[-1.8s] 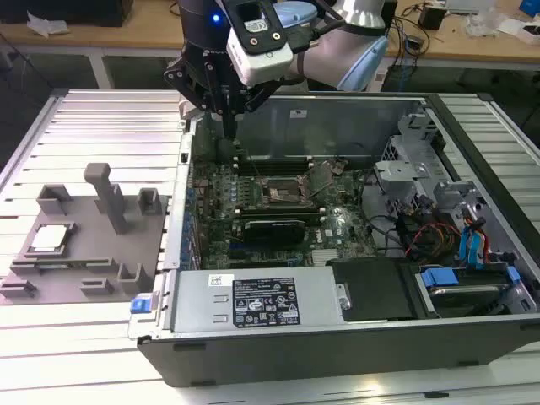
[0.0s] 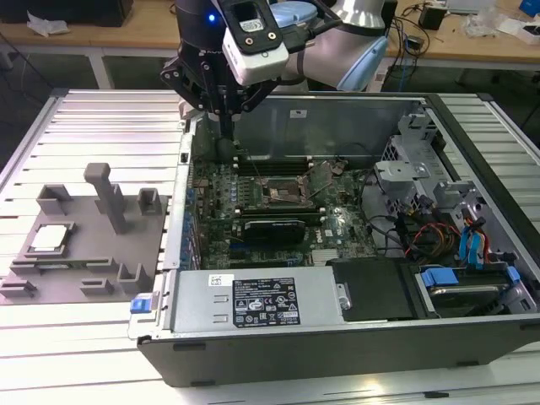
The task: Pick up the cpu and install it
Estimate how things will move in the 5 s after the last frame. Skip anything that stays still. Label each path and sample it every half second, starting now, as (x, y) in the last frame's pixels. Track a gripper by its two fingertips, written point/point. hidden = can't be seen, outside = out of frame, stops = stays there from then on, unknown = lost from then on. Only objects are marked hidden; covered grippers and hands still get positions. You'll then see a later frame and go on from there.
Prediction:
gripper: (228, 136)/(227, 136) (227, 136)/(226, 136) (224, 136)/(224, 136) (219, 136)/(219, 136) (216, 136)/(215, 136) (212, 136)/(211, 136) (208, 136)/(208, 136) (204, 136)/(204, 136) (198, 136)/(198, 136) (194, 136)/(194, 136) (189, 136)/(188, 136)

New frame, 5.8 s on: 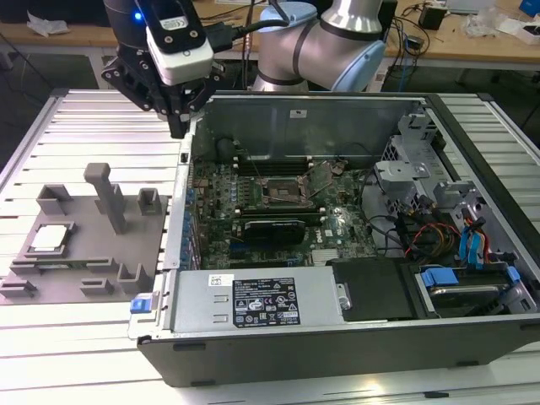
gripper: (180, 136)/(179, 136) (165, 136)/(164, 136) (157, 136)/(157, 136) (148, 136)/(147, 136) (140, 137)/(140, 136) (130, 137)/(130, 137) (118, 137)/(118, 137) (104, 137)/(103, 137) (94, 137)/(93, 137) (83, 138)/(83, 138) (75, 141)/(74, 141)

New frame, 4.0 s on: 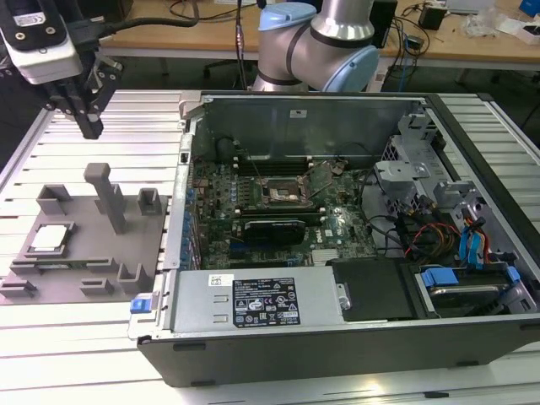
gripper: (94, 137)/(93, 137) (83, 138)/(83, 138) (75, 141)/(74, 141) (68, 143)/(67, 143) (58, 146)/(58, 146) (52, 148)/(51, 148) (41, 152)/(40, 152) (33, 155)/(33, 155) (35, 163)/(35, 163) (37, 170)/(36, 170) (38, 175)/(37, 175)

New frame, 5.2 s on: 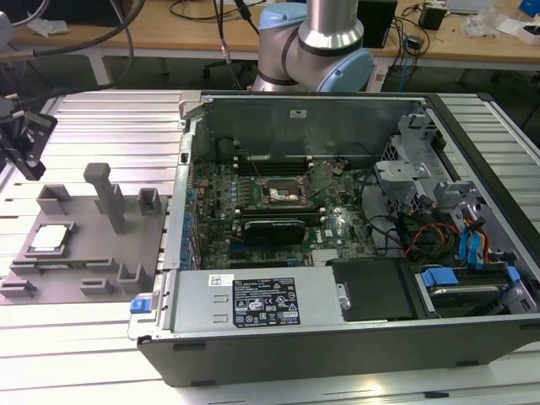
gripper: (39, 177)/(38, 177) (39, 179)/(39, 179) (39, 180)/(39, 180) (39, 180)/(39, 180) (38, 182)/(37, 182) (37, 183)/(37, 183) (37, 184)/(36, 184) (36, 186)/(36, 186) (34, 190)/(34, 189) (34, 194)/(33, 194) (34, 199)/(34, 199)

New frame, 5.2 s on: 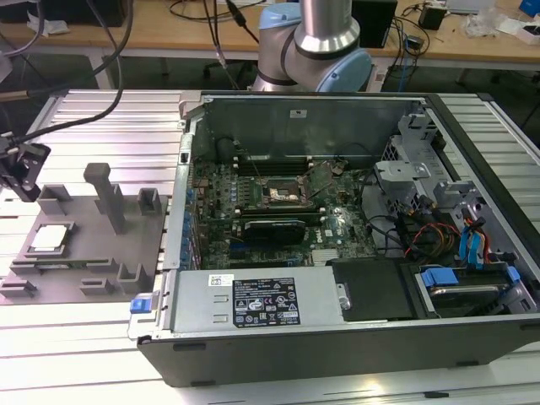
gripper: (34, 200)/(33, 200) (34, 201)/(33, 201) (33, 204)/(32, 204) (33, 208)/(32, 208) (35, 216)/(34, 216) (35, 221)/(35, 221) (36, 227)/(35, 227) (38, 231)/(38, 231) (41, 234)/(41, 234) (43, 236)/(42, 236) (53, 236)/(31, 236)

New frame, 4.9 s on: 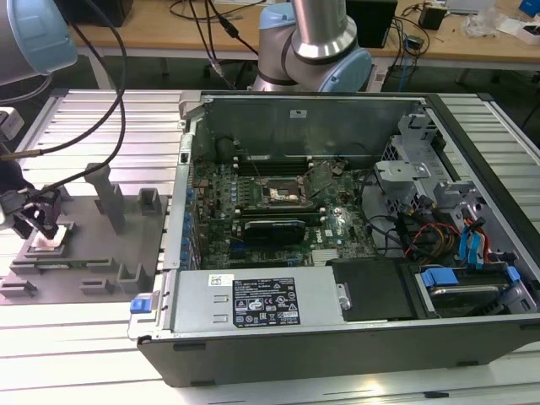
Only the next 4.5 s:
gripper: (51, 236)/(34, 236) (58, 235)/(25, 235) (60, 236)/(28, 236) (63, 238)/(32, 239) stops

